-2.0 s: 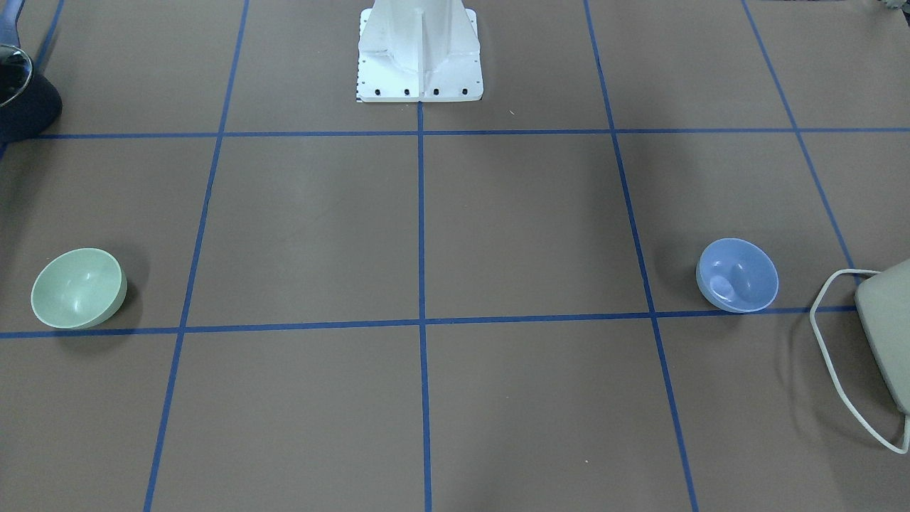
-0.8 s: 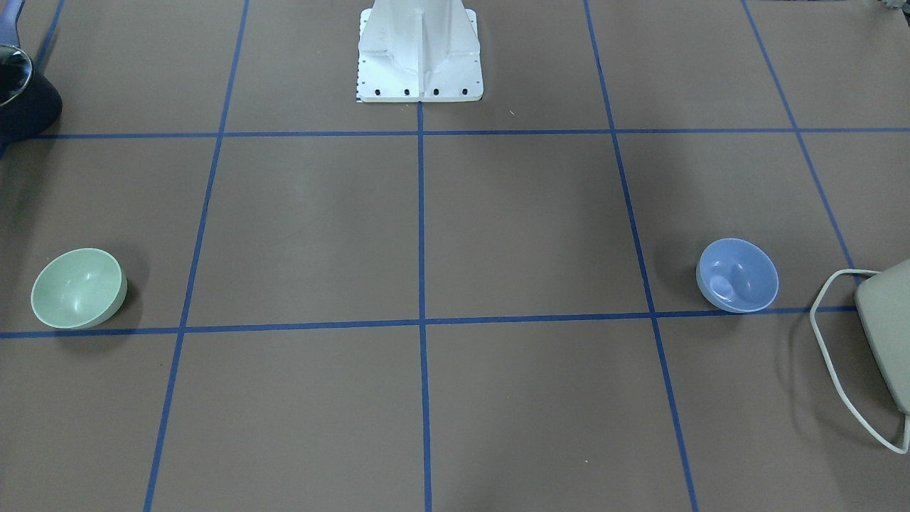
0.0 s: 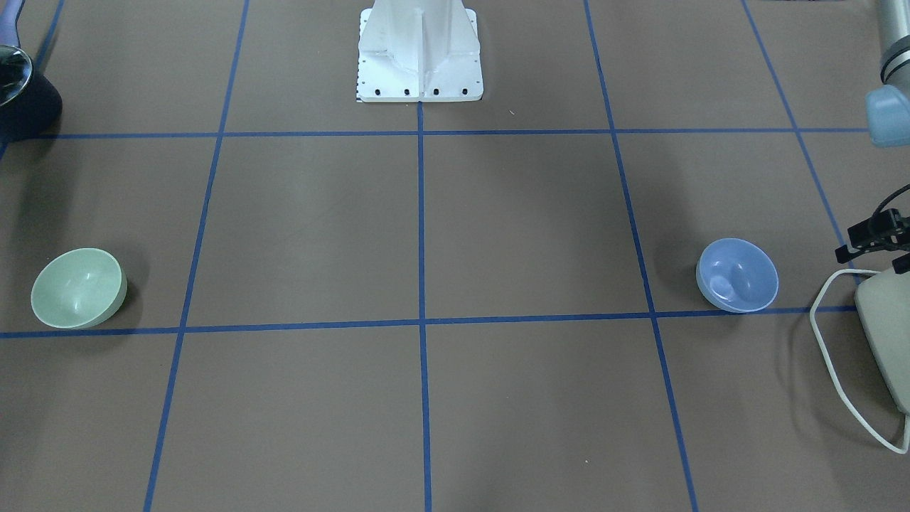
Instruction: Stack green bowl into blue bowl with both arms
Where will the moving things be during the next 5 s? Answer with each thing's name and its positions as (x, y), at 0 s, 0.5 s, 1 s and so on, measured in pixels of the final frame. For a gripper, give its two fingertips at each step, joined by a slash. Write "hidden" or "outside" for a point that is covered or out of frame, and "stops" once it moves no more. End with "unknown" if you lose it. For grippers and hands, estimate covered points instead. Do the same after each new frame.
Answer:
blue bowl: (737, 276) (737, 276) (737, 276) (737, 276) (738, 279) (739, 282) (736, 283) (693, 275) (619, 258) (545, 242) (510, 233)
robot's left gripper: (895, 267)/(841, 257) (842, 300)/(789, 289) (816, 306)/(764, 294) (808, 301)/(760, 290) (796, 299)/(756, 288) (780, 296)/(764, 292) (769, 294)/(766, 293) (754, 292)/(751, 291) (689, 268)/(686, 268) (588, 242)/(585, 242) (542, 229)/(540, 228)
robot's right gripper: outside outside (9, 293)/outside (8, 277)/outside (6, 267)/outside (5, 259)/outside (3, 258)/outside outside (7, 266)/outside (45, 275)/outside (57, 292)/(2, 294)

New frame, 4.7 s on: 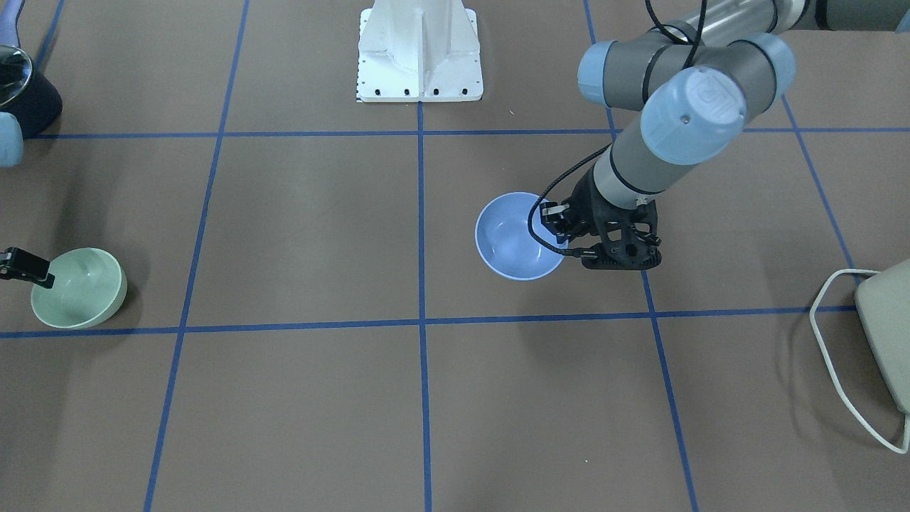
blue bowl: (519, 236) (505, 231) (492, 225) (478, 220) (457, 227) (434, 237) (419, 243) stops
green bowl: (80, 289) (81, 291) (81, 293) (82, 296) (110, 292) (141, 287) (180, 280) (232, 267) (284, 254) (331, 242) (362, 239)
robot's left gripper: (566, 236)/(563, 236) (536, 225)/(534, 225) (528, 222)/(526, 222) (521, 219)/(518, 219) (495, 223)/(492, 223) (474, 237)/(472, 237) (460, 240)/(457, 240) (464, 240)/(447, 239) (513, 243)/(469, 237) (648, 233)/(597, 222) (788, 228)/(733, 210)
robot's right gripper: (51, 282)/outside (61, 295)/(6, 296) (59, 296)/(25, 297) (50, 297)/(47, 297) (69, 309)/(65, 308) (105, 294)/(102, 294) (133, 277)/(130, 276) (141, 273)/(138, 272) (204, 254)/(202, 254) (312, 235)/(309, 235) (370, 228)/(368, 227)

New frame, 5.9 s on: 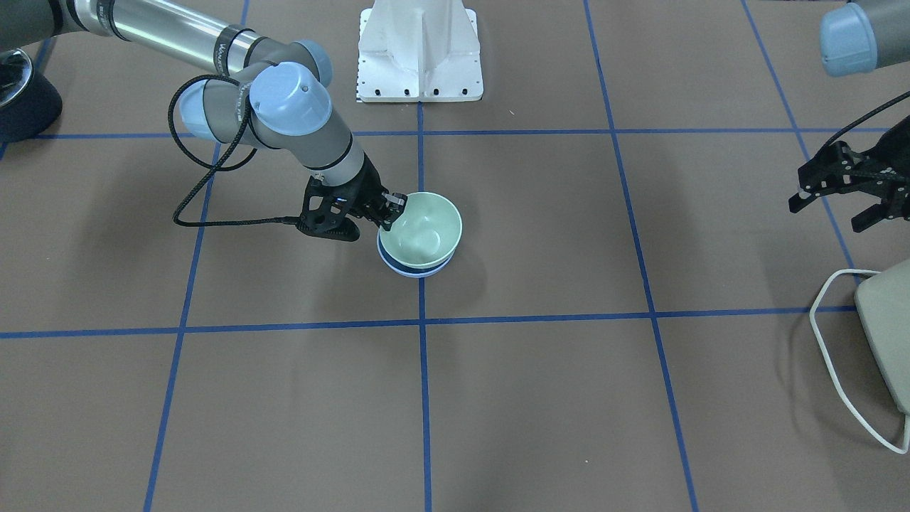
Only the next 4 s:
robot's left gripper: (852, 226)/(793, 207) (853, 226)/(794, 208) (853, 226)/(794, 208) (853, 226)/(794, 208) (878, 223)/(817, 205) outside/(875, 195) outside outside outside
robot's right gripper: (389, 227)/(386, 226) (386, 227)/(384, 226) (387, 228)/(379, 227) (400, 228)/(358, 225) (348, 250)/(298, 246) (208, 282)/(152, 285) (33, 310)/outside outside outside

